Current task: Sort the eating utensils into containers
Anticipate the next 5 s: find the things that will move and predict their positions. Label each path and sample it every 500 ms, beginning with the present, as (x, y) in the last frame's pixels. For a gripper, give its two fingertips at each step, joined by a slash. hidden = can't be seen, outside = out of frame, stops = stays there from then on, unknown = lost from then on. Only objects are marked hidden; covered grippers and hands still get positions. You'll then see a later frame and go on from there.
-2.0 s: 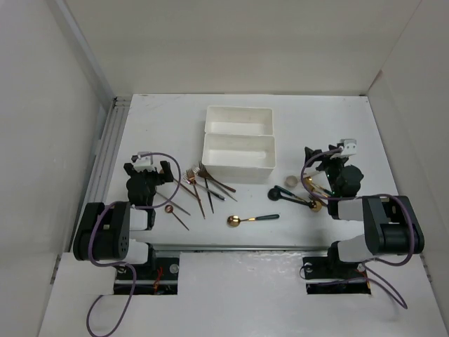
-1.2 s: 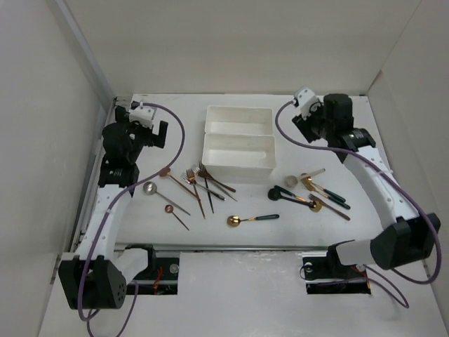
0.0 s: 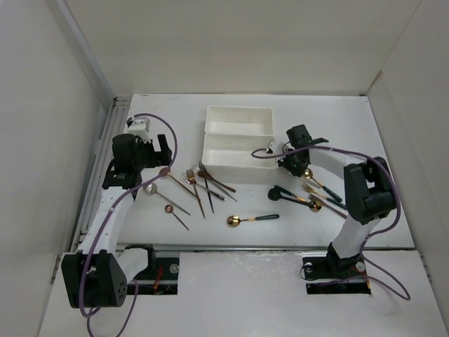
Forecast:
beige spoon: hidden (310, 159) (262, 130) (242, 120) hidden (238, 129) (238, 129) (238, 129) hidden hidden (238, 129)
silver spoon: (167, 199) (167, 199) (167, 199) (167, 199) (168, 197) (164, 192) (167, 157) (192, 93) hidden hidden hidden
robot's left gripper: (145, 152)/(171, 151) (144, 163)/(166, 156) (144, 171)/(157, 162) (152, 192)/(164, 184) (158, 200)/(168, 192) (162, 190)/(163, 188) (144, 158)/(146, 157) (212, 80)/(214, 81) (243, 111)/(245, 114) (234, 103)/(249, 114) (169, 94)/(188, 93)
robot's right gripper: (294, 174)/(294, 174) (302, 151)/(302, 151) (252, 96)/(252, 95) (240, 121)/(247, 112) (234, 124)/(244, 113) (243, 109)/(255, 97) (247, 104)/(261, 93) (277, 97)/(294, 90) (307, 106)/(328, 102) (307, 114)/(331, 109) (315, 167)/(335, 162)

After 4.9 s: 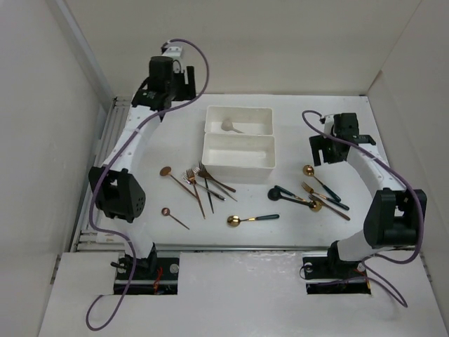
gold spoon with green handle: (321, 183) (321, 183) (324, 180) (328, 168) hidden hidden (243, 134) stops
long copper spoon: (180, 183) (180, 183) (180, 183) (180, 183) (180, 183) (180, 183) (180, 183) (179, 184) (178, 185) (182, 179) (217, 137)
robot's left gripper: (176, 90)/(196, 90) (155, 106)/(173, 102) (152, 105)/(171, 101) (153, 117)/(170, 113) (165, 174)/(179, 166) (166, 172)/(180, 165) (172, 174)/(186, 167) (173, 179)/(186, 173) (168, 185)/(181, 179) (173, 179)/(174, 178) (165, 101)/(167, 101)
robot's right gripper: (315, 163)/(335, 159) (318, 192)/(334, 186) (326, 185)/(326, 185) (326, 148)/(326, 148) (241, 116)/(241, 116) (246, 127)/(250, 117) (246, 117)/(256, 103) (252, 104)/(267, 93) (256, 110)/(272, 99) (262, 111)/(279, 100) (274, 115)/(292, 106)

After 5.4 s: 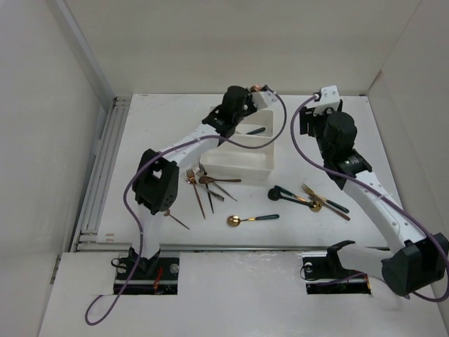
long copper spoon: (246, 102) (242, 129) (240, 133) (240, 133) (240, 133) (240, 133) (240, 133) (240, 133) (240, 133) hidden hidden
black spoon: (290, 199) (290, 199) (290, 199) (290, 199) (285, 199) (285, 200) (285, 200) (283, 201) (281, 195) hidden hidden
brown wooden spoon: (219, 180) (223, 186) stops
robot's left gripper: (244, 96)/(245, 98) (236, 99)/(246, 119) (224, 75)/(247, 86) (152, 105)/(173, 98) (142, 117)/(163, 107) (139, 118)/(160, 109) (138, 120)/(159, 111) (140, 127)/(161, 117) (139, 126)/(159, 117) (141, 128)/(160, 118) (142, 136)/(162, 127)
robot's right gripper: (302, 113)/(323, 109) (308, 120)/(335, 116) (301, 155)/(318, 145) (279, 213)/(286, 196) (272, 200)/(278, 186) (268, 202)/(272, 189) (265, 203)/(270, 190) (263, 201)/(267, 192) (261, 196)/(265, 186) (243, 123)/(249, 111) (228, 130)/(232, 118)

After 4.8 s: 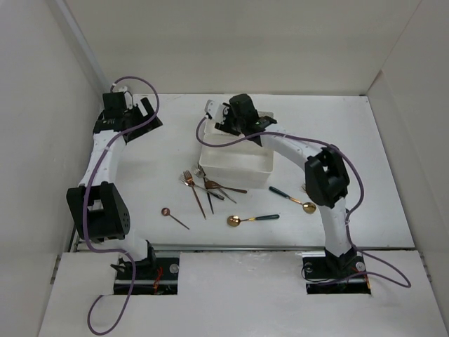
gold spoon with green handle: (253, 219) (253, 219) (253, 219) (253, 219) (252, 218) (249, 214) (240, 145) hidden (236, 133) stops
robot's left gripper: (141, 133)/(161, 123) (147, 150)/(166, 140) (144, 158)/(163, 152) (138, 162)/(160, 159) (132, 159)/(154, 156) (133, 160)/(155, 156) (143, 161)/(162, 158) (177, 190)/(193, 186) (187, 196)/(198, 194) (191, 198)/(200, 195) (190, 194)/(193, 193)
robot's right gripper: (229, 125)/(232, 115) (224, 120)/(235, 100) (223, 156)/(241, 136) (255, 207)/(262, 185) (265, 225)/(267, 207) (259, 218)/(259, 217) (234, 143)/(235, 141) (242, 121)/(243, 120) (243, 124)/(248, 116) (249, 115)/(255, 107) (261, 106)/(269, 98)

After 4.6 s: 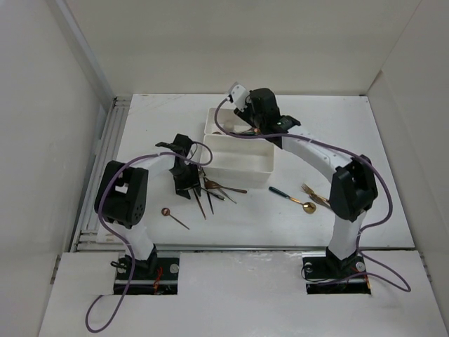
copper fork: (196, 194) (192, 196) (181, 177) hidden hidden (241, 159) stops
robot's left gripper: (191, 197)/(200, 194) (190, 194)/(193, 193) (183, 179)/(185, 179) (210, 116)/(212, 118) (241, 138)/(241, 140) (237, 138)/(243, 152) (186, 88)/(205, 94) (131, 118)/(150, 114) stops
robot's right gripper: (251, 113)/(258, 105) (263, 105)/(271, 97) (267, 104)/(276, 96) (284, 109)/(296, 103) (305, 119)/(322, 113) (293, 131)/(314, 120) (248, 170)/(255, 160) (235, 202)/(239, 192) (233, 202)/(238, 189) (239, 194)/(240, 191) (239, 201)/(239, 199)

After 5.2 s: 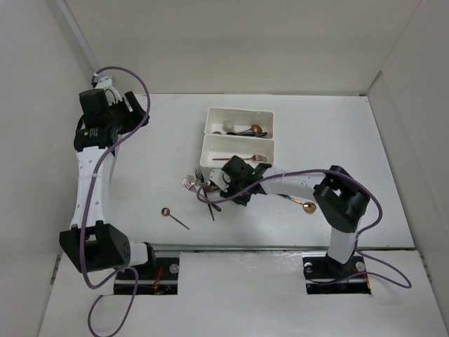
slim silver fork: (211, 190) (213, 190) (210, 194) (214, 197) (200, 199) (195, 185) (229, 146) (245, 150) (235, 158) stops
silver fork with thick handle: (201, 195) (202, 196) (196, 204) (199, 207) (199, 211) (199, 215) stops
black fork: (206, 194) (206, 194) (203, 200) (207, 203) (205, 206) (203, 210) stops
brown wooden spoon: (223, 188) hidden hidden hidden hidden (196, 199) (190, 204) stops
robot's left gripper: (130, 121)/(147, 115) (130, 122)/(147, 116) (128, 123)/(145, 116) (126, 123)/(143, 116) (124, 123)/(141, 117) (123, 123)/(140, 117) (122, 123)/(139, 117) (131, 128)/(148, 124) (150, 141)/(167, 142) (184, 177)/(195, 189) (191, 193)/(197, 203)
robot's right gripper: (236, 203)/(238, 198) (221, 198)/(223, 194) (221, 200)/(221, 200) (219, 204)/(221, 200) (218, 206)/(218, 206) (188, 202)/(188, 202) (230, 154)/(230, 154) (255, 152)/(255, 152) (248, 151)/(251, 144) (247, 146)/(260, 138) (257, 158)/(269, 153)

